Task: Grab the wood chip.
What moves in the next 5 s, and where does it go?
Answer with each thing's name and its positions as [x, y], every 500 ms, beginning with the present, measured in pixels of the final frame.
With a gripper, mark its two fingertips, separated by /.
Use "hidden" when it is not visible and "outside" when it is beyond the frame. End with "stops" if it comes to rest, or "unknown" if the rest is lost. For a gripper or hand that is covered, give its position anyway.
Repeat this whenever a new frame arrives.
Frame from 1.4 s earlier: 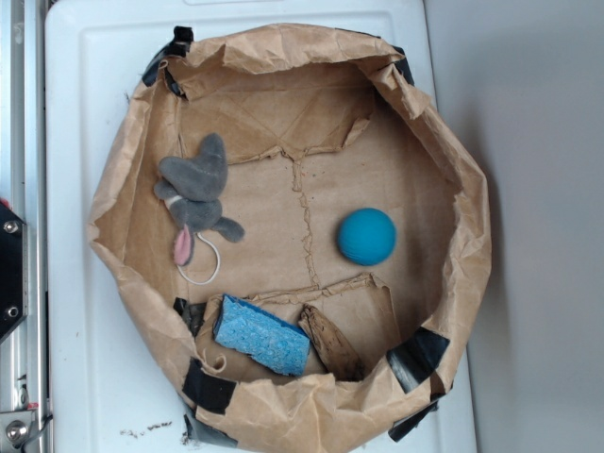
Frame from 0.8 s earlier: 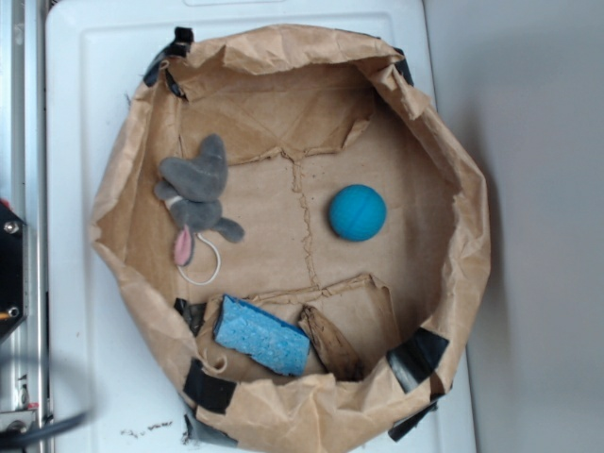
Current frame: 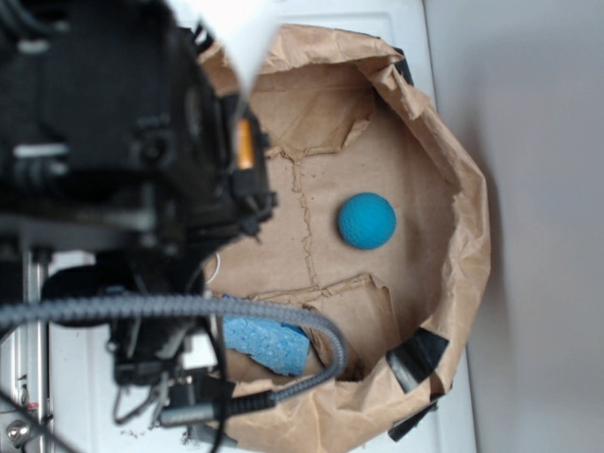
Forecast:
blue ball: [366, 221] [366, 220] [365, 218] [363, 218] [363, 218] [363, 218] [355, 225] [352, 227] [352, 229] [354, 227] [360, 221]
blue sponge: [262, 336] [262, 336] [262, 336] hidden [262, 336] [262, 336] hidden hidden hidden hidden [266, 349]
black robot gripper: [212, 151]/[212, 236] [220, 245]/[220, 321] [259, 300]/[255, 370] [285, 229]/[282, 302] [283, 175]/[283, 250] [309, 244]/[302, 321] [370, 316]/[359, 389] [349, 336]/[331, 399] [346, 347]/[330, 398] [335, 339]/[324, 374] [302, 247]/[297, 281]

